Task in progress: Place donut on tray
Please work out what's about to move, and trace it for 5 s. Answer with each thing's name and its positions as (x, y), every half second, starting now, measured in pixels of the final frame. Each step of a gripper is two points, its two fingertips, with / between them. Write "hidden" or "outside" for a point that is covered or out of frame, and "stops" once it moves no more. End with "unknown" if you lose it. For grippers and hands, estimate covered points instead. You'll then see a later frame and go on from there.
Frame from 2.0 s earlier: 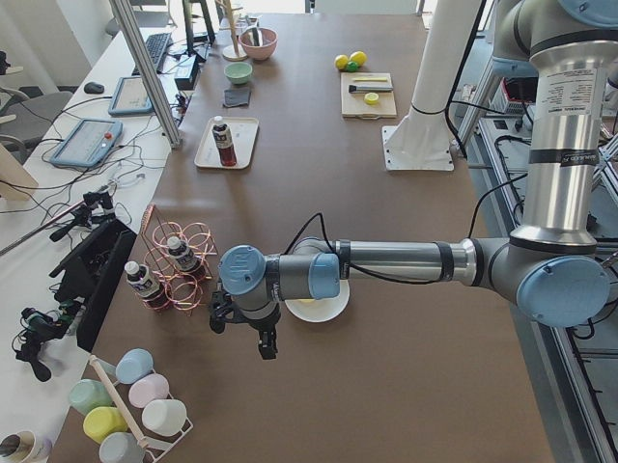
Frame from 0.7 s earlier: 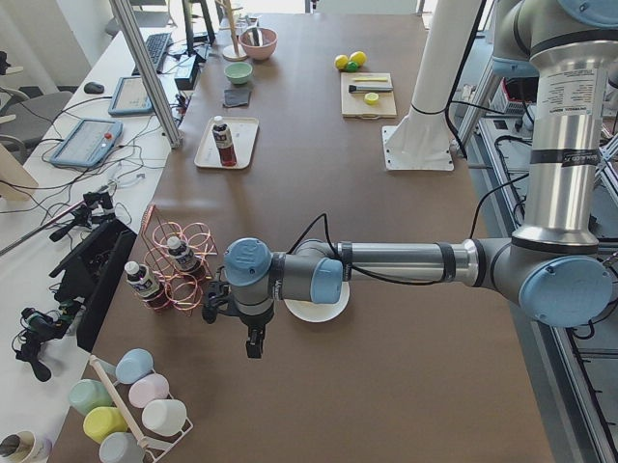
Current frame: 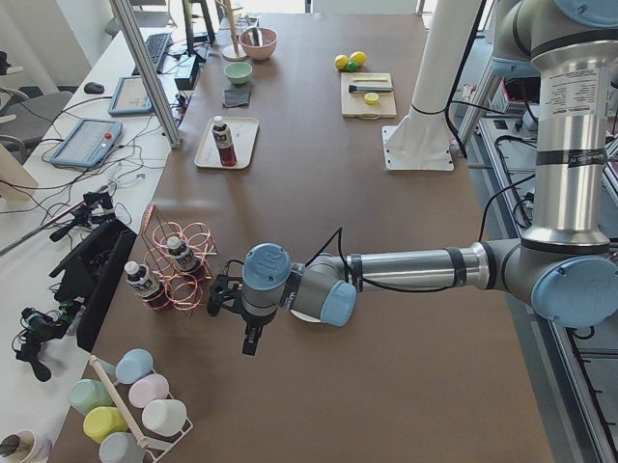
white plate: (318, 291) (318, 291) (318, 291) (318, 290) (318, 288) (319, 286) (310, 250) (299, 208) (288, 165) (291, 141) (295, 120)
glazed donut: hidden hidden (307, 286) (307, 284) (307, 281) (307, 279) (299, 244) (289, 204) (279, 163) (283, 140) (289, 119)
robot's left gripper: (250, 346)/(259, 312) (268, 336)/(277, 306) (287, 336)/(295, 309) (297, 331)/(303, 311) (303, 327)/(307, 314) (307, 314)/(307, 312) (297, 287)/(297, 285) (284, 234)/(284, 233) (283, 186)/(283, 184) (305, 150)/(305, 148) (317, 124)/(317, 123)
robot's right gripper: (308, 7)/(309, 1) (308, 11)/(309, 5) (309, 13)/(310, 8) (309, 14)/(311, 8) (310, 14)/(311, 8) (309, 14)/(311, 8) (309, 13)/(310, 7) (303, 17)/(306, 12) (296, 29)/(300, 25) (296, 47)/(303, 45) (301, 60)/(309, 59)

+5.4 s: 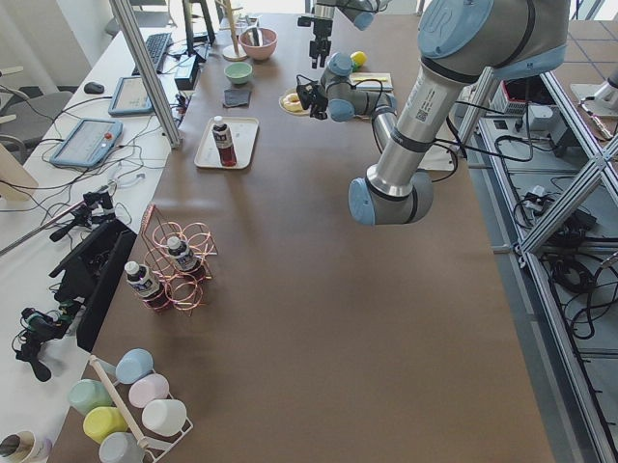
white plate: (299, 101) (299, 100) (298, 98) (298, 96) (299, 95) (299, 95) (298, 95) (291, 95) (278, 96) (265, 98) (245, 111)
glazed donut: (294, 101) (293, 100) (292, 98) (292, 97) (293, 96) (293, 96) (293, 96) (286, 97) (272, 98) (258, 99) (237, 111)
robot's left gripper: (311, 117)/(310, 116) (310, 113)/(309, 112) (310, 114)/(309, 113) (310, 111)/(310, 110) (312, 111)/(311, 110) (313, 111)/(312, 110) (313, 111)/(312, 110) (316, 117)/(313, 107) (315, 128)/(311, 106) (307, 151)/(306, 128) (304, 163)/(305, 139)
robot's right gripper: (313, 70)/(320, 69) (320, 81)/(327, 79) (320, 83)/(326, 82) (317, 84)/(323, 84) (314, 86)/(319, 86) (315, 85)/(318, 85) (316, 85)/(317, 85) (315, 85)/(316, 85) (311, 87)/(312, 87) (284, 93)/(285, 93) (255, 107)/(256, 107)

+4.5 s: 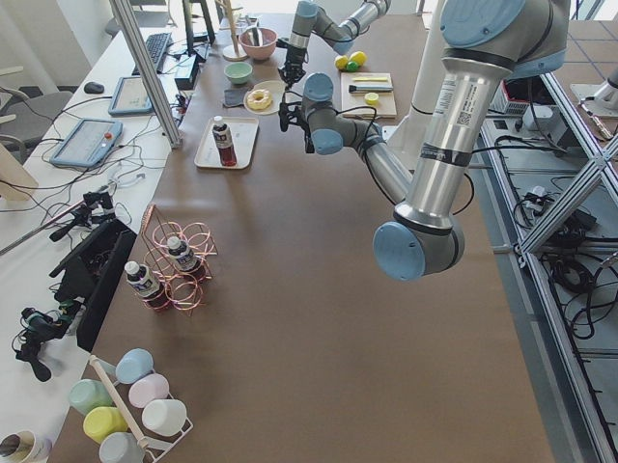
white plate: (266, 97) (246, 110) (228, 122) (229, 131) stops
glazed donut: (259, 98) (238, 110) (219, 121) (220, 128) stops
robot's left gripper: (307, 150)/(306, 127) (304, 163)/(305, 139) (303, 163)/(304, 139) (302, 163)/(302, 139) (300, 166)/(301, 142) (292, 199)/(297, 175) (265, 250)/(277, 224) (249, 296)/(265, 266) (258, 325)/(269, 292) (266, 347)/(274, 312) (265, 362)/(273, 327)
robot's right gripper: (286, 93)/(287, 93) (256, 107)/(257, 107) (246, 120)/(247, 120) (246, 125)/(252, 126) (244, 111)/(260, 112) (263, 79)/(275, 77) (291, 39)/(297, 33) (304, 10)/(306, 1) (312, 4)/outside stops

